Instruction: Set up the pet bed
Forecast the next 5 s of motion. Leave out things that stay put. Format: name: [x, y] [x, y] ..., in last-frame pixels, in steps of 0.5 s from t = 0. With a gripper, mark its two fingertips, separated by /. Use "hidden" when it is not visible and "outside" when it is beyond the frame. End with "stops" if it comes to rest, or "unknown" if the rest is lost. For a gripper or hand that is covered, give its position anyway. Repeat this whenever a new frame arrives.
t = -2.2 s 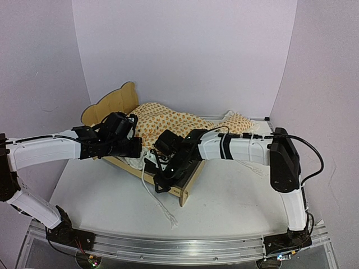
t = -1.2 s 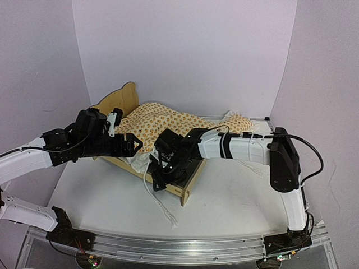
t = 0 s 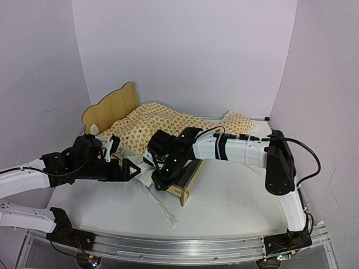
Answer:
wooden pet bed frame: [149, 145] [149, 145] [168, 142] [173, 141] [175, 140] [176, 139] [174, 140] [173, 141] [173, 142] [171, 142] [168, 141]
orange-patterned mattress with white ruffle and ties: [155, 136] [155, 136] [171, 135] [176, 134] [177, 133] [178, 132] [176, 133] [176, 136] [176, 139] [175, 139] [172, 139]
robot's left gripper: [122, 172]/[140, 170] [125, 181]/[141, 181] [136, 197]/[145, 203] [150, 181]/[160, 186] [154, 178]/[167, 184] [167, 181]/[168, 182] [176, 197]/[176, 197] [171, 204]/[171, 204] [187, 214]/[187, 214] [189, 225]/[189, 226] [182, 218]/[182, 218]
robot's right gripper: [157, 190]/[166, 184] [161, 189]/[168, 186] [167, 182]/[168, 181] [172, 180]/[174, 179] [173, 176]/[176, 175] [173, 174]/[175, 173] [173, 178]/[175, 177] [186, 184]/[206, 178] [202, 172]/[222, 178] [197, 172]/[207, 176] [196, 169]/[213, 169]

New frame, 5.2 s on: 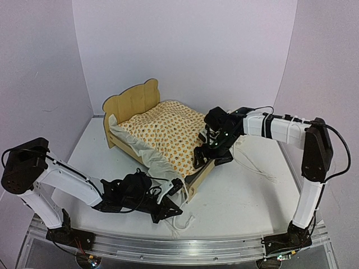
robot's left gripper: [181, 212]/[181, 212] [178, 209]/[178, 209] [172, 201]/[172, 201] [175, 199]/[176, 199] [172, 198]/[172, 198] [170, 195]/[170, 196] [167, 193]/[168, 194] [167, 195]/[168, 195] [157, 186]/[167, 192] [150, 193]/[158, 193] [161, 206]/[165, 204]
robot's right gripper: [195, 167]/[215, 165] [209, 194]/[227, 185] [203, 226]/[217, 213] [183, 221]/[196, 206] [165, 220]/[176, 207] [172, 215]/[172, 215] [176, 218]/[182, 212] [164, 214]/[170, 207] [167, 210]/[167, 210] [166, 209]/[166, 209] [161, 212]/[161, 212]

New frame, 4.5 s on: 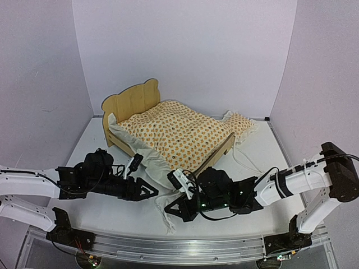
robot's left gripper: [150, 193]/[158, 193] [161, 206]/[165, 204] [164, 204]/[164, 204] [155, 196]/[155, 196] [148, 194]/[148, 194] [145, 197]/[145, 197] [143, 210]/[152, 213] [166, 194]/[170, 199] [174, 195]/[178, 199] [178, 190]/[180, 192] [178, 188]/[179, 188]
robot's right gripper: [166, 209]/[166, 209] [161, 212]/[161, 212] [161, 213]/[162, 213] [173, 223]/[184, 214] [161, 223]/[171, 212] [163, 215]/[163, 215] [190, 216]/[190, 216] [192, 212]/[192, 211] [193, 209]/[193, 209] [193, 208]/[193, 208] [195, 203]/[195, 203]

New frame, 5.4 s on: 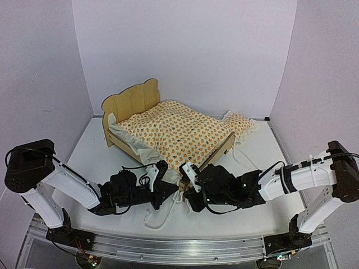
robot's left gripper: [178, 187]/[178, 187] [176, 192]/[176, 192] [160, 182]/[164, 182] [159, 193]/[160, 193] [162, 190]/[164, 193] [167, 189]/[170, 195] [171, 192]/[172, 192] [163, 188]/[163, 188] [163, 186]/[163, 186] [161, 191]/[161, 191] [157, 179]/[158, 179]
robot's right gripper: [185, 194]/[185, 194] [171, 188]/[171, 188] [171, 192]/[171, 192] [170, 193]/[170, 193] [170, 193]/[170, 192] [169, 191]/[170, 191] [170, 189]/[170, 189] [184, 200]/[194, 190] [169, 217]/[183, 203] [158, 208]/[169, 199] [183, 209]/[183, 209]

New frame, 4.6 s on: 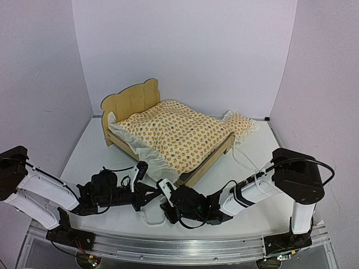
wooden pet bed frame: [165, 141] [165, 141] [165, 141] [168, 141] [169, 141] [169, 141] [169, 141] [176, 140] stops
orange-patterned mattress with white ruffle and ties: [171, 138] [171, 138] [171, 138] [174, 138] [174, 138] [174, 138] [175, 138] [182, 137] stops
robot's left gripper: [160, 192]/[160, 192] [158, 169]/[158, 169] [155, 131]/[155, 132] [159, 135]/[159, 135] [156, 206]/[164, 215] [135, 146]/[153, 147] [109, 147]/[128, 146] [90, 139]/[112, 136] [92, 111]/[113, 109] [118, 77]/[134, 79] [133, 92]/[136, 93]
robot's right gripper: [161, 206]/[165, 203] [185, 207]/[185, 207] [184, 203]/[185, 203] [193, 203]/[193, 203] [206, 207]/[214, 201] [204, 182]/[227, 173] [198, 175]/[218, 170] [229, 183]/[241, 180] [247, 188]/[269, 177] [229, 161]/[252, 161] [239, 159]/[261, 160]

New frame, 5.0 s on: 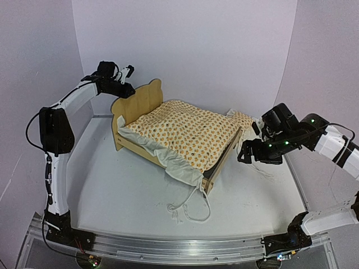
wooden pet bed frame: [176, 140] [174, 146] [174, 164] stops
orange-patterned mattress with white ruffle and ties: [182, 137] [183, 145] [184, 166] [184, 166] [185, 166] [193, 165] [199, 164] stops
robot's left gripper: [133, 92]/[135, 93] [128, 100]/[130, 101] [115, 120]/[127, 121] [97, 114]/[110, 113] [95, 110]/[104, 100] [101, 89]/[104, 68] [104, 106]/[113, 98] [140, 145]/[145, 146] [146, 146]/[153, 148] [155, 148]/[155, 148] [157, 145]/[157, 145]
robot's right gripper: [239, 159]/[261, 160] [239, 160]/[261, 161] [221, 162]/[241, 157] [146, 167]/[154, 150] [148, 168]/[153, 158] [158, 165]/[159, 165] [180, 156]/[180, 156] [182, 155]/[182, 155] [184, 154]/[184, 154] [186, 155]/[187, 155] [195, 152]/[205, 151]

